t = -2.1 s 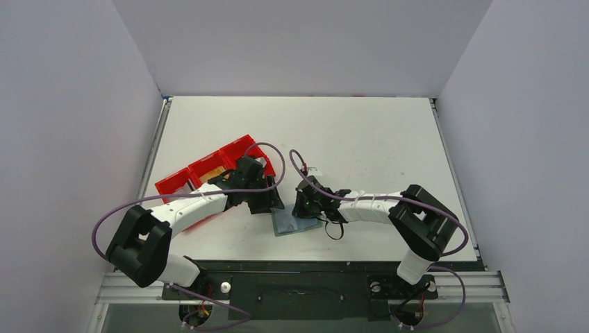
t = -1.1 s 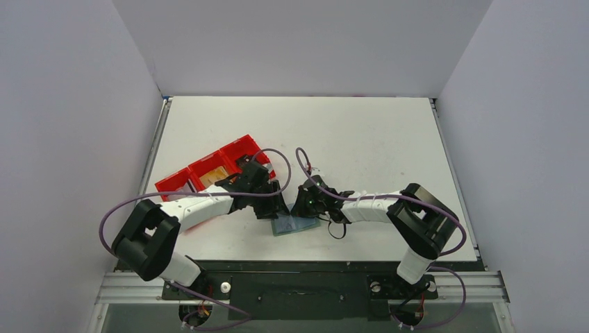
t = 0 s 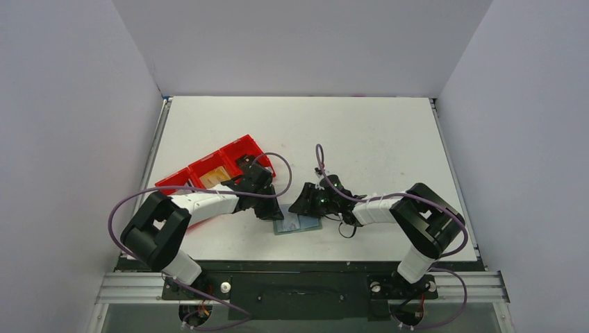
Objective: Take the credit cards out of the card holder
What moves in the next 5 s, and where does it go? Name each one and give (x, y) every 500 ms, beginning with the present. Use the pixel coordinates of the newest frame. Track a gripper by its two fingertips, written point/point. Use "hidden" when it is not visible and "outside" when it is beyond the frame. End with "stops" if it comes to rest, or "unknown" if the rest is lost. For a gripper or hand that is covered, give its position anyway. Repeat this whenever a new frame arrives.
robot's right gripper: (290, 210)/(296, 212) (296, 210)/(301, 212) (302, 213)/(303, 214) (300, 213)/(300, 214) (298, 211)/(301, 213) (303, 209)/(309, 212) (299, 212)/(303, 213) (298, 211)/(298, 211) stops

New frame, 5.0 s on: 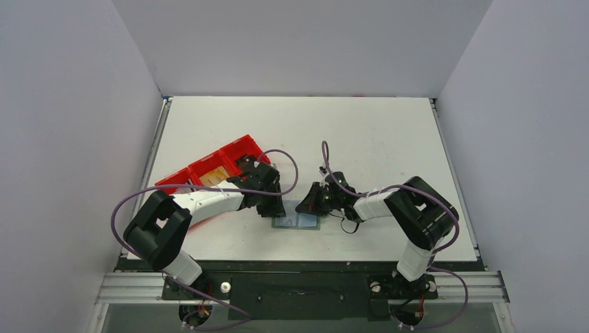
robot's left gripper: (280, 215)/(284, 214) (280, 215)/(284, 214) (279, 215)/(284, 214) (282, 216)/(287, 215) (286, 216)/(286, 216) (290, 214)/(290, 214) (301, 212)/(305, 212) (312, 210)/(324, 210) (296, 203)/(308, 201) (293, 206)/(302, 205) (298, 206)/(306, 205)
robot's right gripper: (297, 210)/(297, 210) (297, 210)/(297, 210) (297, 210)/(297, 210) (297, 210)/(297, 210) (293, 207)/(297, 209) (302, 203)/(312, 207) (314, 190)/(325, 195) (331, 192)/(342, 198) (324, 203)/(333, 206) (315, 212)/(321, 213) (319, 213)/(320, 214)

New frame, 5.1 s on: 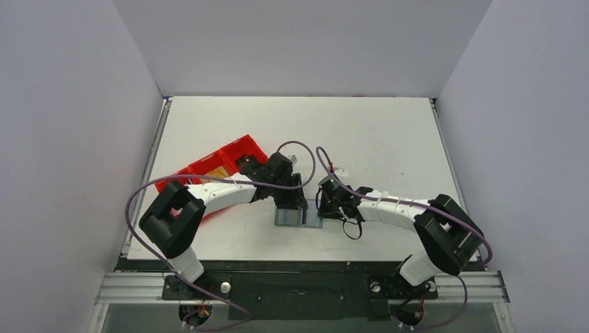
silver card with black stripe: (309, 213) (309, 213) (309, 213) (309, 213) (309, 213) (308, 212) (306, 212) (303, 212) (298, 213) (294, 213) (292, 212)
robot's left gripper: (299, 207)/(306, 206) (299, 210)/(306, 209) (301, 211)/(308, 210) (304, 212)/(306, 211) (303, 213)/(303, 213) (301, 212)/(301, 212) (298, 213)/(298, 213) (296, 212)/(296, 212) (291, 214)/(291, 214) (287, 215)/(287, 215) (284, 212)/(284, 212)

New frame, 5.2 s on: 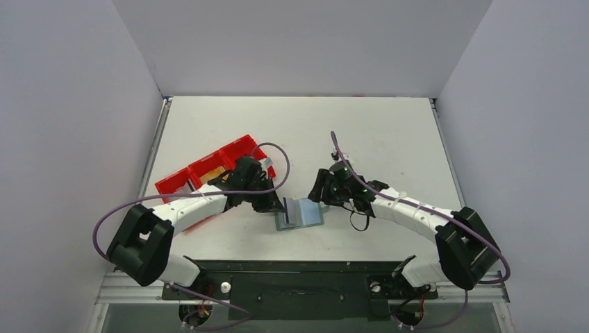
silver card with black stripe: (291, 211) (295, 195) (298, 182) (297, 181) (296, 180) (291, 182) (241, 187) (196, 194) (187, 198) stops
robot's left gripper: (284, 209)/(284, 209) (288, 191)/(288, 191) (291, 182)/(291, 182) (291, 181)/(292, 180) (292, 180)/(294, 177) (292, 180)/(292, 180) (245, 173)/(245, 173) (186, 193)/(186, 193) (180, 197)/(180, 197) (178, 197)/(187, 190) (189, 183)/(200, 176)
robot's right gripper: (310, 196)/(320, 199) (302, 186)/(311, 190) (300, 183)/(305, 186) (301, 182)/(301, 182) (298, 182)/(298, 182) (298, 182)/(305, 188) (315, 178)/(330, 184) (318, 182)/(333, 186) (319, 181)/(334, 186) (318, 181)/(334, 185) (308, 183)/(325, 187)

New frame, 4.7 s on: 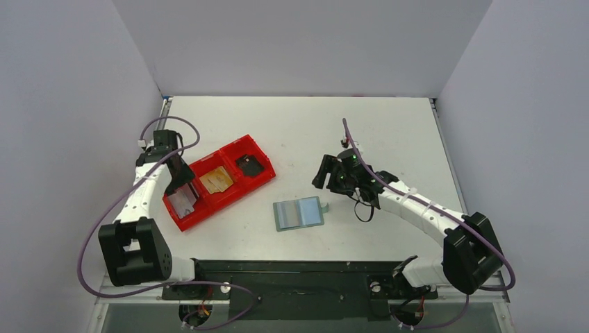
robot's left gripper: (176, 191)/(187, 183) (214, 180)/(225, 175) (245, 186)/(256, 183) (247, 186)/(259, 183) (245, 190)/(256, 187) (247, 193)/(258, 190) (257, 200)/(267, 196) (277, 204)/(286, 201) (283, 209)/(287, 207) (283, 208)/(283, 208) (281, 207)/(281, 207)
robot's right gripper: (314, 182)/(330, 186) (306, 184)/(323, 188) (294, 197)/(312, 199) (282, 207)/(296, 206) (284, 214)/(296, 213) (284, 212)/(291, 212) (291, 211)/(291, 211) (289, 211)/(289, 211) (289, 211)/(289, 211) (290, 210)/(290, 210) (292, 204)/(303, 206)

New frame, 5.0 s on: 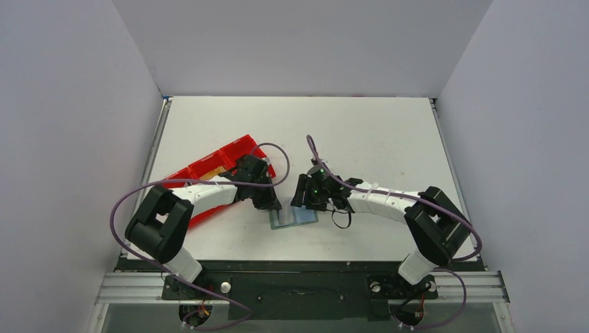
robot's left gripper: (281, 207)/(281, 207) (284, 202)/(284, 202) (295, 199)/(297, 199) (305, 198)/(314, 196) (295, 188)/(307, 185) (256, 201)/(267, 196) (260, 203)/(262, 202) (266, 206)/(266, 206) (260, 204)/(260, 204) stops
robot's right gripper: (293, 204)/(304, 206) (304, 194)/(316, 197) (312, 192)/(324, 195) (318, 190)/(331, 194) (314, 194)/(327, 197) (283, 205)/(294, 204) (281, 212)/(293, 211) (282, 207)/(292, 208) (280, 207)/(293, 205) (278, 208)/(292, 206) (279, 213)/(292, 210)

